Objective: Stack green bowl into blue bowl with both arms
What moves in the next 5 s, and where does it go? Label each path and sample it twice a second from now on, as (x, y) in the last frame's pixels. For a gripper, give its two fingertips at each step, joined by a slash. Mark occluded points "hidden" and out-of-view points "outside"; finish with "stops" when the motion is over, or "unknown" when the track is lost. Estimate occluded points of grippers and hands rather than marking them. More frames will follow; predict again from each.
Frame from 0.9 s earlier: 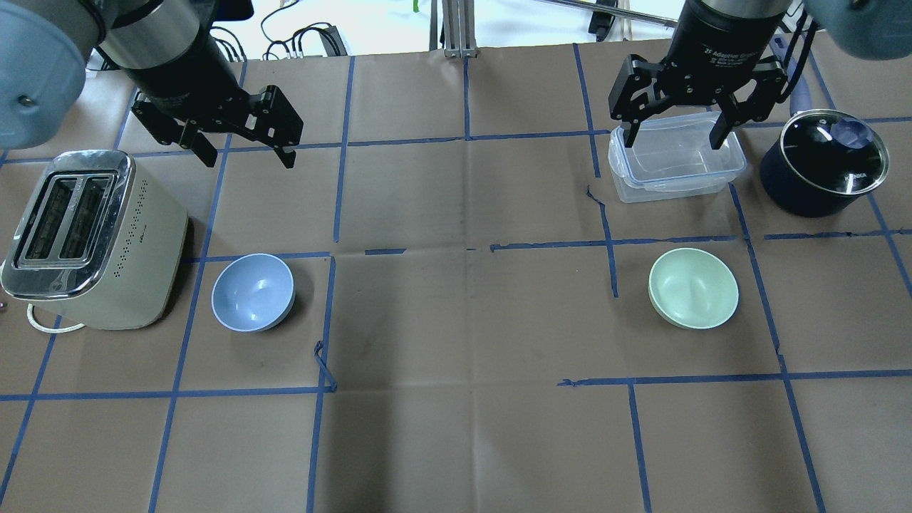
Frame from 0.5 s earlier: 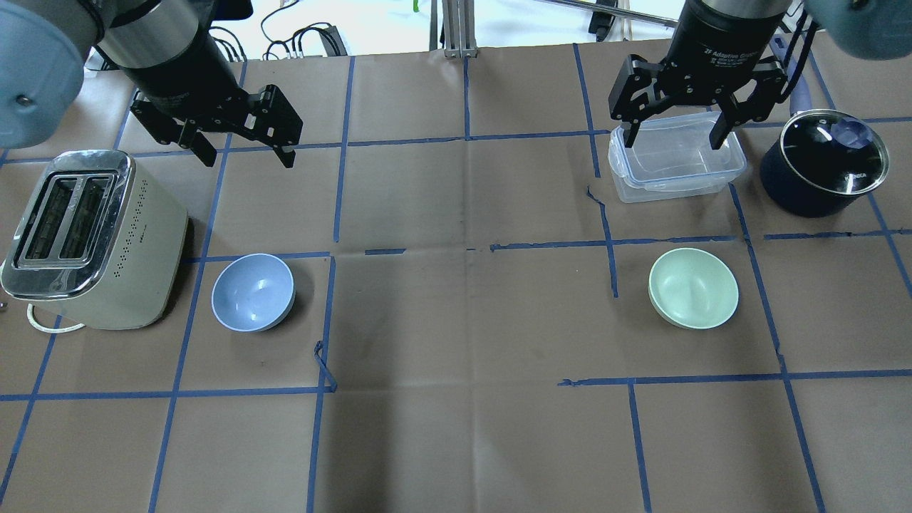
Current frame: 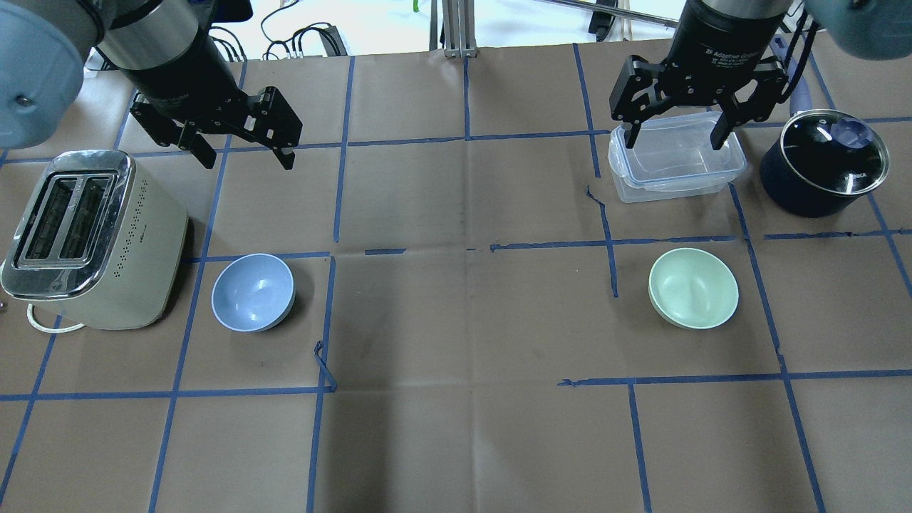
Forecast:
blue bowl: (254, 292) (254, 292) (254, 292) (254, 292) (254, 292) (253, 292) (251, 292) (271, 267) (356, 235) (425, 235) (464, 244)
green bowl: (693, 288) (693, 288) (693, 288) (693, 288) (693, 288) (692, 289) (691, 290) (706, 249) (677, 196) (657, 176) (649, 170)
robot's left gripper: (214, 163)/(287, 163) (207, 166)/(279, 166) (204, 180)/(272, 178) (246, 244)/(304, 243) (265, 289)/(317, 290) (265, 300)/(311, 303) (277, 296)/(300, 298) (302, 272)/(304, 272) (391, 229)/(394, 230) (471, 227)/(473, 228) (504, 253)/(507, 253)
robot's right gripper: (637, 144)/(716, 145) (708, 178)/(785, 180) (766, 228)/(839, 229) (747, 247)/(813, 249) (710, 285)/(767, 287) (703, 307)/(746, 309) (726, 295)/(734, 295) (749, 255)/(751, 255) (728, 194)/(730, 194) (701, 172)/(704, 172) (701, 174)/(704, 174)

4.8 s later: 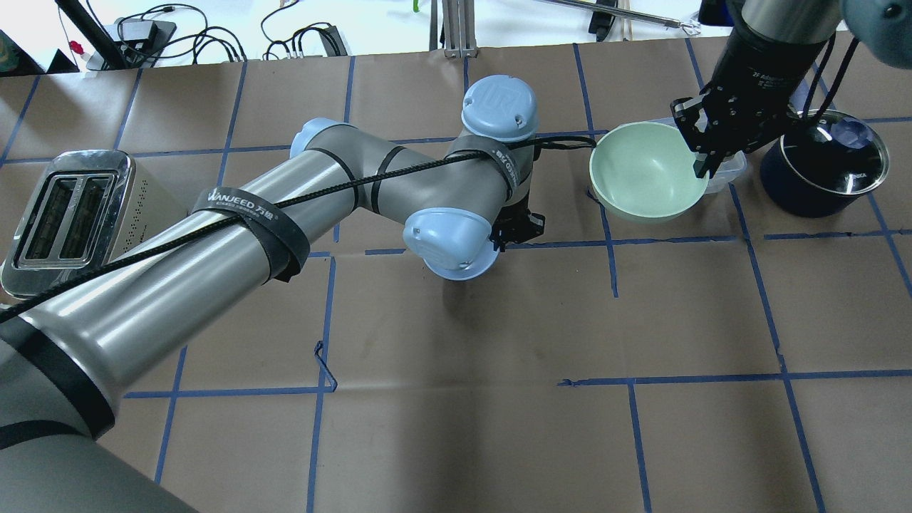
blue bowl: (460, 242) (470, 246) (479, 251) stops
green bowl: (648, 171) (651, 169) (654, 167) (602, 173) (513, 184) (480, 212) (481, 238) (482, 246) stops
robot's left gripper: (495, 244)/(497, 244) (495, 253)/(521, 257) (436, 214)/(495, 217) (311, 184)/(380, 185) (249, 173)/(320, 171) (236, 180)/(308, 178) stops
robot's right gripper: (700, 173)/(703, 173) (705, 174)/(708, 174) (711, 172)/(714, 172) (672, 172)/(675, 172) (562, 188)/(565, 189) (520, 227)/(523, 227) (523, 247)/(525, 247) (516, 242)/(532, 245) (512, 188)/(569, 200) (588, 170)/(663, 177) (624, 189)/(707, 194)

